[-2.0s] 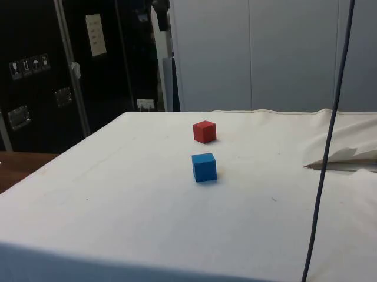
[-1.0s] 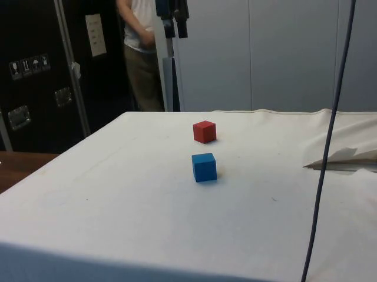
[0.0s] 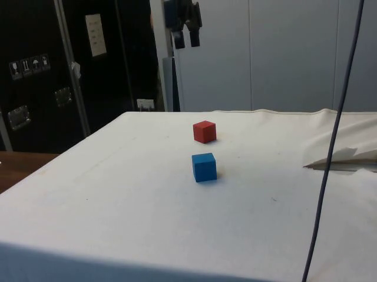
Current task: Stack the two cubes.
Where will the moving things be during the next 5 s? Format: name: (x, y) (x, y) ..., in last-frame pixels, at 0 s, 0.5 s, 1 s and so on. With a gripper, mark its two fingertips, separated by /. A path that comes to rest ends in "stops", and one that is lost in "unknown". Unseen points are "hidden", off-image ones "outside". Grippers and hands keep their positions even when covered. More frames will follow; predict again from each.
robot gripper: (180, 48)/(196, 46) (180, 49)/(197, 46) (182, 53)/(199, 47) (181, 57)/(199, 50) (178, 67)/(198, 58) (179, 81)/(201, 72) (185, 97)/(207, 88) (190, 112)/(212, 101) (193, 115)/(215, 104) (196, 118)/(216, 107) (194, 123)/(215, 112)

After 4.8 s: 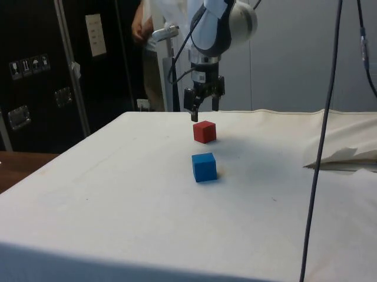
red cube: (204, 132) (204, 132) (204, 132) (204, 132) (205, 132) (204, 123) (201, 111) (200, 99) (196, 96) (193, 93) (192, 91)
robot gripper: (194, 121)/(216, 110) (194, 125)/(215, 115) (194, 131)/(214, 121) (193, 135)/(213, 124) (196, 136)/(210, 126) (195, 128)/(208, 119) (193, 115)/(206, 106) (192, 103)/(205, 94) (188, 100)/(202, 90) (183, 97)/(198, 87) (183, 96)/(198, 85)

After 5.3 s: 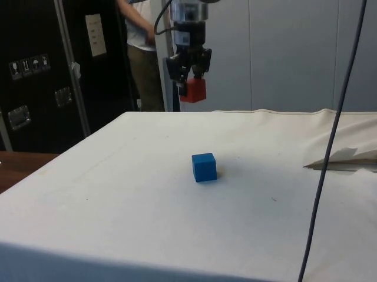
red cube: (193, 90) (192, 97) (190, 105) (190, 108) (192, 116) (197, 128) (202, 140) (203, 144) (201, 147) stops
robot gripper: (183, 95)/(199, 84) (183, 102)/(198, 90) (181, 110)/(196, 97) (180, 114)/(195, 100) (182, 122)/(197, 108) (187, 134)/(203, 120) (192, 145)/(208, 131) (193, 149)/(209, 135) (190, 152)/(207, 137) (186, 147)/(207, 133) (181, 141)/(206, 128)

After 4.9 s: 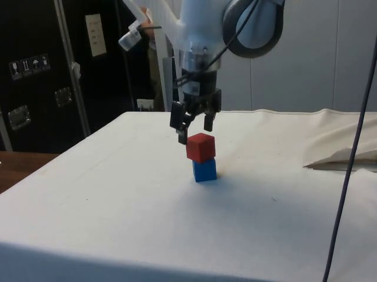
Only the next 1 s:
robot gripper: (183, 143)/(208, 130) (176, 131)/(200, 118) (168, 123)/(191, 109)

